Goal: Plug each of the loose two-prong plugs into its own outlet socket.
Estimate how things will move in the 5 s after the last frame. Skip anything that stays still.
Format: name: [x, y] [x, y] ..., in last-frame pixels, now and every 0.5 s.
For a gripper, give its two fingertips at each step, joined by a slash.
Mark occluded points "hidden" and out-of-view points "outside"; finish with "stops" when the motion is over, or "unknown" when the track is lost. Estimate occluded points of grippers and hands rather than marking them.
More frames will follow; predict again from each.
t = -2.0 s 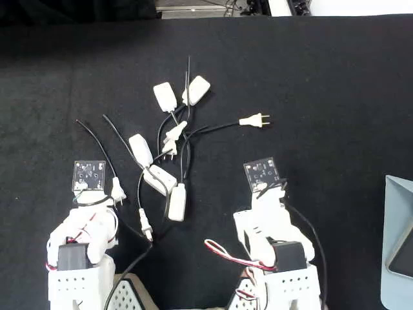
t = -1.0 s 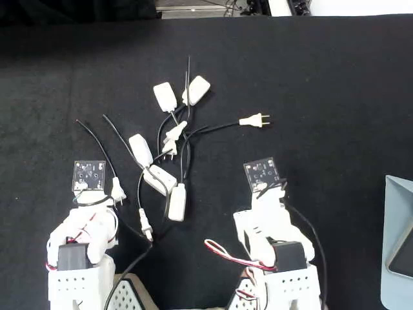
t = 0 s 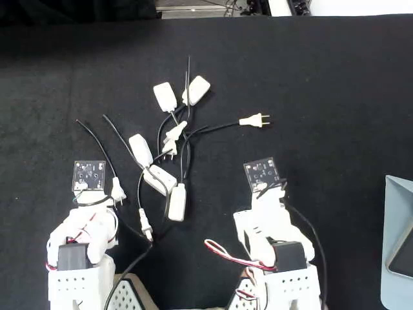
white two-prong plug with black cord: [145, 223] [145, 223] [145, 223] hidden hidden hidden hidden hidden [142, 177] [147, 183] [151, 188]
left gripper: [97, 210]/[101, 210] [68, 213]/[72, 212] [62, 213]/[66, 212] [62, 213]/[66, 212] [62, 213]/[66, 212] [63, 206]/[67, 204] [65, 187]/[69, 186] [67, 168]/[72, 167] [78, 154]/[83, 154] [103, 147]/[108, 147] [128, 140]/[133, 141]
right gripper: [250, 210]/[255, 209] [243, 191]/[250, 189] [202, 191]/[214, 182] [174, 204]/[188, 192] [151, 219]/[166, 206] [137, 221]/[151, 209] [137, 206]/[149, 196] [138, 191]/[146, 183] [140, 184]/[146, 177] [143, 189]/[150, 181] [147, 193]/[154, 185]

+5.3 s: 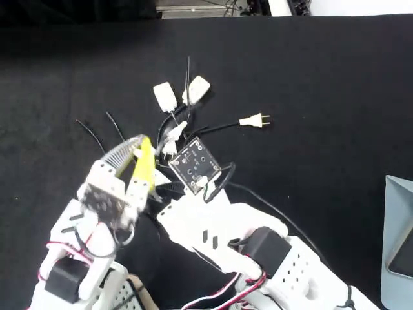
white two-prong plug with black cord: [154, 192] [151, 193] [153, 193] [154, 192] [157, 185] [173, 163] [188, 142] [187, 141] [187, 140] [187, 141] [176, 145]
white outlet socket with black cord: [156, 180] [156, 180] [156, 180] [156, 180] [156, 180] [156, 182] [157, 183] [152, 182] [142, 179] [142, 169] [145, 164]
white outlet socket with black cord: [143, 150] [143, 150] [143, 150] [143, 150] [143, 150] hidden hidden hidden hidden [160, 140] [160, 140]
white outlet socket with black cord: hidden hidden hidden hidden hidden hidden [177, 202] [175, 202] [168, 202] [165, 201] [165, 201]
left gripper: [143, 136]/[148, 137] [125, 132]/[129, 133] [145, 152]/[150, 152] [130, 150]/[136, 154] [68, 179]/[97, 179] [103, 180]/[133, 179] [138, 180]/[170, 178] [135, 185]/[165, 180] [129, 179]/[152, 182] [131, 169]/[145, 180] [120, 170]/[131, 179]
right gripper: [149, 196]/[157, 187] [146, 197]/[155, 188] [146, 198]/[155, 189] [148, 197]/[157, 189] [150, 188]/[162, 180] [166, 167]/[179, 161] [183, 146]/[196, 141] [182, 144]/[196, 139] [182, 143]/[196, 138] [182, 144]/[196, 139] [170, 149]/[183, 144]

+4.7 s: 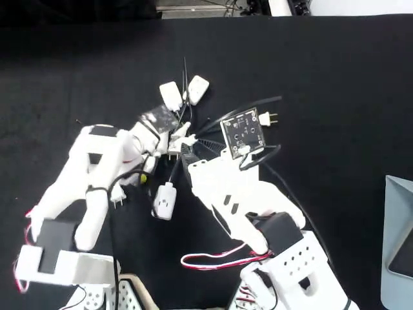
white two-prong plug with black cord: [187, 141] [168, 148] [149, 155] [134, 160] [132, 158] [133, 158] [139, 155] [139, 155] hidden hidden hidden
left gripper: [134, 167]/[145, 179] [111, 171]/[121, 179] [88, 176]/[96, 178] [70, 180]/[77, 178] stops
right gripper: [182, 144]/[196, 139] [163, 153]/[175, 147] [143, 162]/[155, 155] [127, 169]/[138, 160] [126, 166]/[136, 158] [128, 165]/[139, 158] [136, 161]/[146, 153] [138, 160]/[148, 153] [147, 156]/[157, 150] stops

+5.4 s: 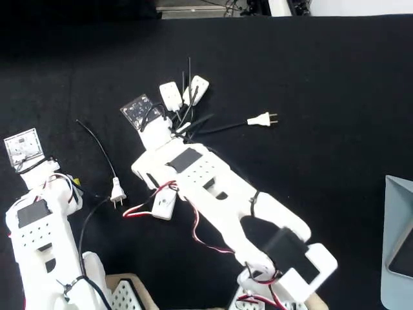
white two-prong plug with black cord: hidden hidden hidden hidden [145, 164] [152, 157] [154, 158] [153, 157] [155, 156] [158, 155] hidden
left gripper: [70, 181]/[77, 179] [70, 180]/[77, 178] [70, 180]/[77, 178] [79, 156]/[101, 154] [87, 131]/[125, 130] [97, 140]/[136, 138] [107, 147]/[149, 148] [103, 150]/[143, 150] [97, 152]/[136, 151] [88, 158]/[126, 157] [77, 172]/[114, 172]
right gripper: [150, 158]/[160, 151] [148, 160]/[158, 152] [148, 161]/[158, 154] [145, 167]/[156, 159] [141, 174]/[154, 164] [148, 166]/[160, 156] [149, 167]/[161, 156] [149, 166]/[161, 155] [150, 165]/[162, 152] [152, 164]/[164, 149] [157, 165]/[170, 149]

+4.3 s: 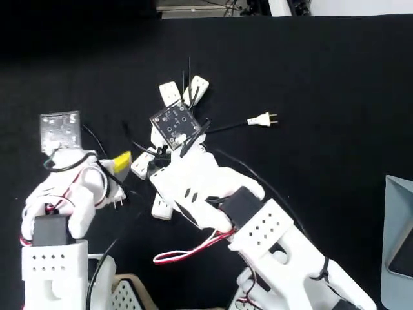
white two-prong plug with black cord: [158, 155] hidden hidden hidden hidden hidden hidden hidden hidden [154, 158] [150, 171]
left gripper: [92, 153]/[130, 152] [81, 166]/[118, 166] [78, 173]/[114, 174] [78, 175]/[115, 176] [78, 176]/[115, 177] [78, 176]/[115, 177] [78, 176]/[115, 177] [78, 176]/[115, 177] [78, 176]/[115, 177] [74, 164]/[111, 163] [91, 151]/[129, 148]
right gripper: [150, 164]/[162, 149] [155, 164]/[167, 149] [161, 164]/[173, 149] [163, 163]/[176, 149] [163, 162]/[175, 149] [162, 163]/[173, 151] [162, 164]/[171, 154] [163, 163]/[172, 154] [163, 162]/[171, 154] [154, 166]/[163, 157] [145, 179]/[156, 170]

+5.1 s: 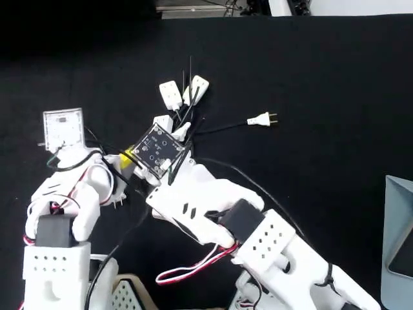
white two-prong plug with black cord: [148, 176] [159, 170] [149, 168] [134, 158] [143, 156] [142, 156] [139, 159] [151, 169] [166, 178] [172, 181] [174, 183]
white outlet socket with black cord: [163, 130] [163, 130] [163, 130] [163, 130] [163, 130] [163, 130] [161, 131] [159, 132] [155, 132] stops
left gripper: [98, 149]/[136, 146] [112, 150]/[153, 152] [74, 160]/[116, 151] [63, 170]/[102, 157] [64, 172]/[103, 158] [64, 172]/[103, 158] [64, 172]/[103, 158] [65, 174]/[103, 160] [66, 175]/[104, 161] [62, 176]/[100, 161] [58, 177]/[96, 161]
right gripper: [144, 183]/[155, 173] [154, 175]/[165, 166] [139, 174]/[152, 165] [124, 162]/[138, 156] [133, 161]/[146, 154] [132, 161]/[145, 154] [134, 167]/[146, 157] [141, 171]/[154, 164] [159, 182]/[170, 174] [167, 187]/[177, 178] [170, 189]/[180, 180]

